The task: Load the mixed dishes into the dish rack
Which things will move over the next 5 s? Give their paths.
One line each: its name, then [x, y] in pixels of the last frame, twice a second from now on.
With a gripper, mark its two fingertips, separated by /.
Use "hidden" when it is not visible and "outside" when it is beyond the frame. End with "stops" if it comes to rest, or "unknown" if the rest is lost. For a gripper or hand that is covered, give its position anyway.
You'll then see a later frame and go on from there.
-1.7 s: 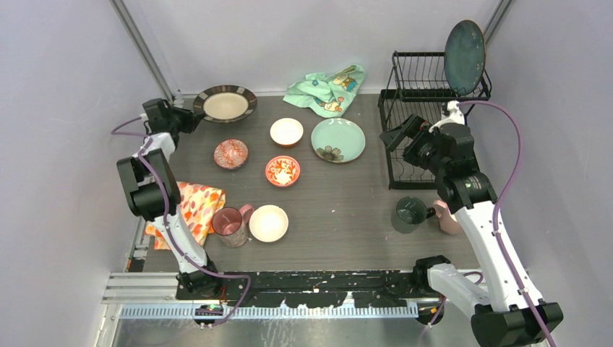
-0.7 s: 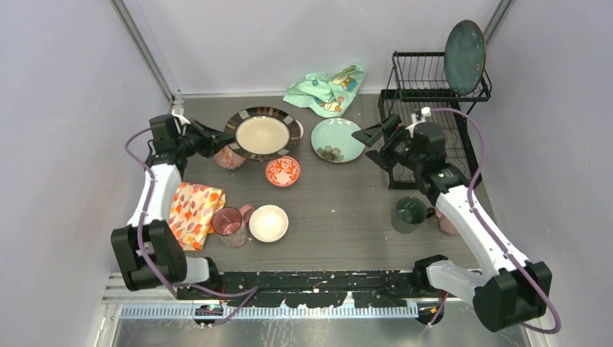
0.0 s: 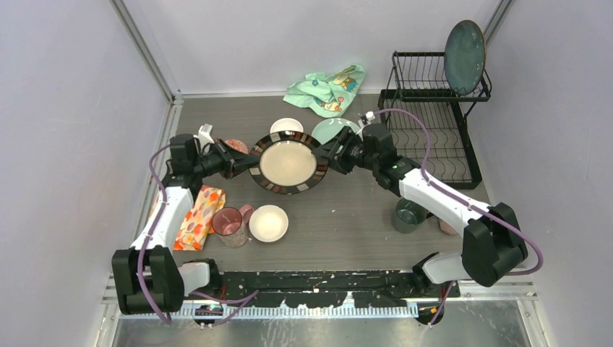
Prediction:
cream plate with dark striped rim: [288, 163] [296, 156] [304, 149] [316, 131] [353, 72] [408, 47] [444, 36] [450, 40] [438, 43] [448, 36] [451, 49]
left gripper: [260, 159]/[259, 162] [262, 162]/[258, 169] [264, 165]/[257, 176] [266, 170]/[256, 183] [266, 184]/[256, 188] [265, 192]/[255, 195] stops
right gripper: [313, 150]/[323, 160] [320, 146]/[328, 154] [327, 142]/[333, 147] [339, 127]/[343, 131] [377, 72]/[380, 78] [426, 51]/[429, 58] [455, 42]/[460, 45] [455, 37]/[461, 39] [441, 37]/[446, 37] [449, 33]/[455, 33] [455, 43]/[460, 43]

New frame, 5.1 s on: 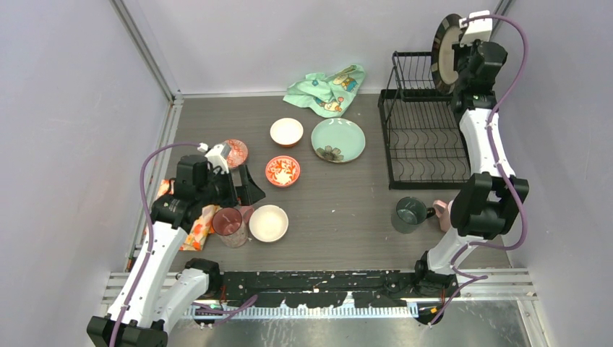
right gripper: [455, 47]/[461, 47] [461, 41]/[468, 42] [461, 46]/[476, 46] [432, 80]/[441, 92] [385, 128]/[395, 141] [351, 144]/[360, 156] [343, 149]/[348, 158] [338, 153]/[341, 159] stops

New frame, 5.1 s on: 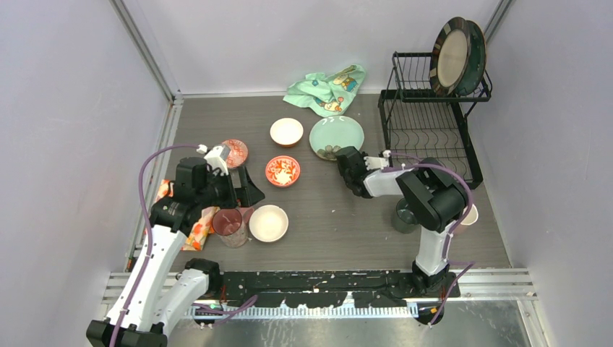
mint green flower plate: [336, 138] [342, 147] [345, 154] [344, 147] [326, 151] [308, 163] [303, 160] [301, 157] [303, 161] [305, 170] [303, 172]
left gripper: [265, 197]/[254, 198] [264, 196]/[254, 198] [264, 196]/[254, 197] [265, 178]/[252, 183] [276, 159]/[257, 171] [284, 154]/[267, 165] [284, 156]/[273, 162] [280, 156]/[276, 160] [280, 161]/[278, 164] [280, 167]/[278, 171] [278, 169]/[276, 173]
right gripper: [337, 152]/[339, 158] [347, 160]/[348, 166] [353, 170]/[354, 175] [353, 167]/[355, 172] [341, 170]/[343, 174] [327, 179]/[329, 183] [322, 176]/[324, 180] [319, 171]/[321, 177] [321, 165]/[329, 176] [327, 160]/[334, 166] [327, 164]/[329, 167]

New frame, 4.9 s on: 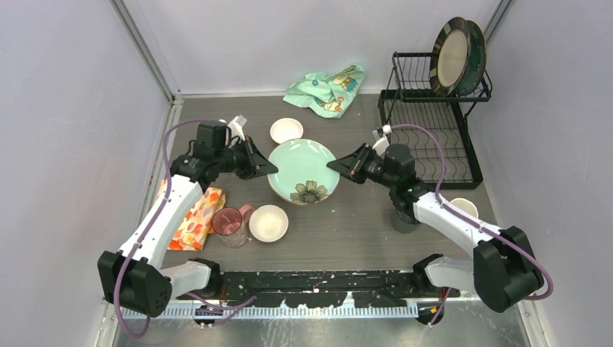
mint green flower plate: [303, 172] [304, 173] [313, 158] [334, 111] [375, 65] [420, 36] [438, 27] [431, 34] [422, 44] stops
left gripper: [278, 169]/[276, 173] [278, 170]/[276, 174] [279, 174]/[270, 178] [272, 180]/[259, 184] [266, 193]/[254, 196] [264, 197]/[252, 200] stops
right gripper: [327, 164]/[329, 167] [327, 166]/[329, 169] [337, 155]/[339, 158] [359, 114]/[362, 118] [398, 73]/[400, 79] [432, 50]/[436, 55] [443, 35]/[449, 38] [432, 35]/[438, 36] [421, 40]/[427, 40] stops

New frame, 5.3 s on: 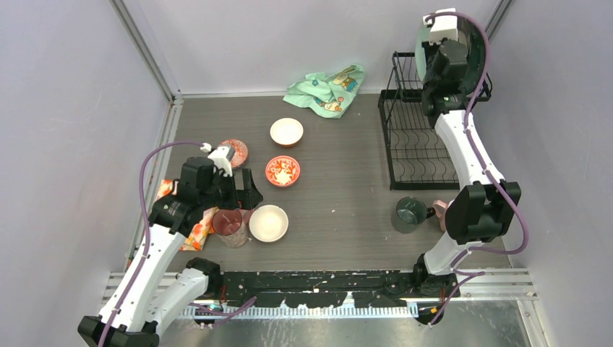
orange and white patterned bowl: [283, 172] [283, 172] [283, 172] [283, 172] [283, 172] [283, 172] [283, 172] [283, 171] [285, 170] [286, 170] [291, 161]
left gripper: [263, 199]/[252, 202] [263, 199]/[252, 202] [262, 199]/[252, 202] [261, 199]/[251, 202] [261, 198]/[250, 201] [260, 192]/[248, 195] [259, 184]/[246, 188] [262, 179]/[251, 183] [267, 174]/[260, 179] [273, 170]/[268, 175] [278, 162]/[274, 167]
right gripper: [425, 44]/[432, 44] [425, 43]/[439, 44] [424, 41]/[446, 43] [420, 72]/[438, 83] [410, 137]/[424, 151] [402, 158]/[417, 170] [395, 164]/[411, 175] [386, 165]/[402, 177] [376, 164]/[392, 177] [367, 162]/[381, 177] [349, 164]/[365, 179]

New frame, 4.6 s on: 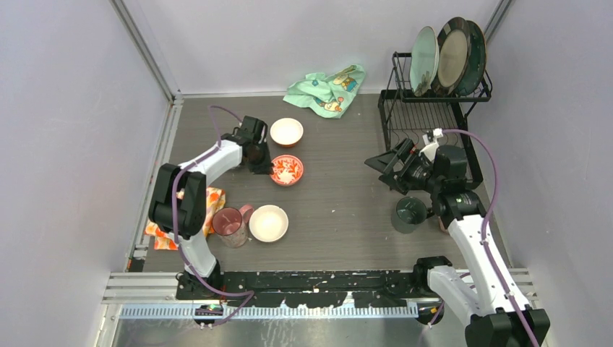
orange and white patterned bowl: [286, 170] [292, 158] [296, 160] [297, 163] [297, 164] [297, 166] [299, 165] [313, 155] [354, 141] [391, 142] hidden
left gripper: [274, 169]/[270, 173] [280, 160]/[276, 164] [285, 165]/[282, 169] [287, 168]/[283, 172] [287, 170]/[284, 173] [287, 172]/[284, 175] [289, 173]/[282, 178] [291, 176]/[272, 185] [279, 180]/[258, 186] [266, 195]/[250, 198] [265, 198]/[250, 202]
right gripper: [364, 162]/[378, 177] [344, 165]/[359, 180] [312, 168]/[327, 179] [298, 167]/[313, 176] [297, 166]/[310, 175] [297, 166]/[308, 175] [300, 164]/[309, 174] [315, 154]/[323, 164] [354, 140]/[361, 152] [384, 145]/[392, 153] [402, 145]/[410, 150]

